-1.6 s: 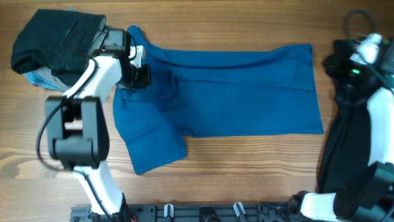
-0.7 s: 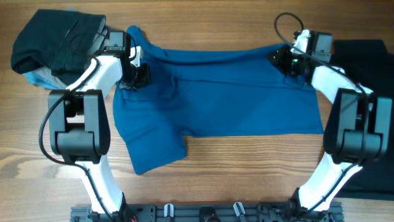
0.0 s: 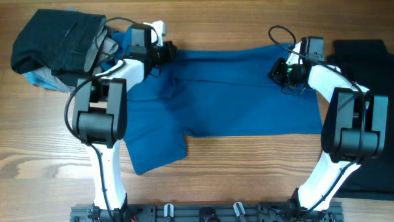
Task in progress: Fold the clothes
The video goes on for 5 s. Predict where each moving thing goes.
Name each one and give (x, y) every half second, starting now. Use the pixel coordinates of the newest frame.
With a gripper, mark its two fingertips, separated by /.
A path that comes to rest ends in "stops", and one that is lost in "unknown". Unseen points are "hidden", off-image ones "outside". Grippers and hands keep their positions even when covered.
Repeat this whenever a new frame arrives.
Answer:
robot's left gripper: (176, 48)/(176, 48) (180, 69)/(181, 69) (169, 39)/(169, 39) (161, 56)/(161, 56) (141, 47)/(143, 46) (105, 81)/(115, 78) (96, 95)/(106, 92) (104, 111)/(119, 105) (123, 145)/(139, 136) (123, 142)/(132, 136) (114, 111)/(114, 111)
robot's right gripper: (269, 73)/(269, 73) (270, 73)/(270, 73) (269, 73)/(270, 73) (270, 74)/(270, 74) (269, 76)/(270, 76) (290, 81)/(304, 90) (310, 131)/(321, 146) (312, 134)/(314, 138) (321, 121)/(321, 122) (320, 118)/(321, 119) (325, 118)/(325, 118)

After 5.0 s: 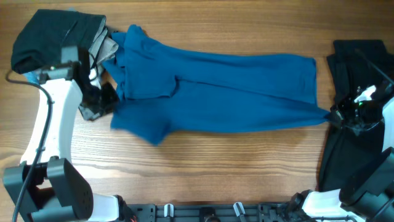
blue T-shirt: (204, 88) (205, 81) (206, 74) (206, 70) (206, 70) (207, 81) (208, 94) (211, 93) (213, 92) (215, 91) (207, 92)
robot's left gripper: (114, 111)/(114, 111) (119, 62)/(119, 62) (121, 48)/(121, 48) (117, 60)/(136, 52) (120, 86)/(145, 80) (134, 97)/(134, 97) (122, 84)/(126, 82) (119, 93)/(121, 93) (120, 93)/(121, 93) (103, 63)/(105, 62) (103, 65)/(105, 64)
robot's right gripper: (325, 118)/(325, 118) (329, 83)/(330, 84) (320, 67)/(321, 67) (308, 71)/(318, 84) (293, 83)/(311, 99) (318, 109)/(318, 109) (319, 99)/(333, 113) (311, 94)/(328, 107) (314, 95)/(314, 96) (303, 71)/(304, 71) (248, 79)/(249, 79)

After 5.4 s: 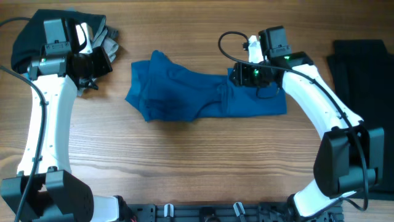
blue T-shirt: (200, 93) (200, 93) (201, 93) (211, 93) (207, 92) (205, 91) (203, 89) (208, 90) (213, 92) stops
robot's left gripper: (103, 65)/(105, 64) (108, 68)/(112, 67) (121, 94)/(144, 84) (163, 91)/(164, 91) (148, 62)/(149, 62) (211, 81)/(227, 86) (156, 62)/(156, 62) (172, 80)/(174, 80) (183, 102)/(183, 102) (178, 93)/(180, 93) (186, 98)/(188, 98)
robot's right gripper: (230, 77)/(244, 77) (227, 91)/(244, 91) (226, 92)/(235, 91) (227, 92)/(235, 91) (262, 71)/(273, 73) (262, 72)/(274, 74) (208, 89)/(229, 82) (246, 86)/(253, 86) (244, 119)/(255, 120) (242, 111)/(242, 111) (248, 99)/(249, 99)

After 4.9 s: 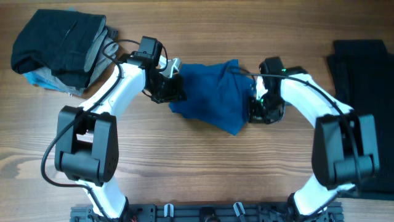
blue T-shirt: (214, 94) (214, 94) (217, 96) (201, 92) (95, 13) (58, 34) stops
robot's left gripper: (186, 98)/(186, 98) (154, 78)/(177, 75) (191, 88)/(203, 88) (198, 98)/(200, 98) (62, 1)/outside (1, 42)/(4, 25) (38, 85)/(84, 86) stops
robot's right gripper: (249, 118)/(250, 118) (240, 95)/(241, 95) (239, 100)/(239, 100) (253, 98)/(253, 98) (262, 88)/(262, 89) (265, 88)/(265, 88) (272, 98)/(308, 90) (271, 87)/(300, 93) (287, 132)/(320, 131) (256, 126)/(288, 111) (255, 128)/(287, 112)

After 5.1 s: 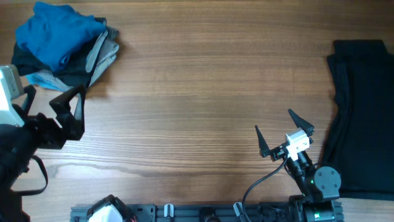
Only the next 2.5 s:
robot's left gripper: (36, 86)/(83, 87) (37, 92)/(88, 90) (66, 122)/(104, 117) (98, 118)/(128, 117) stops

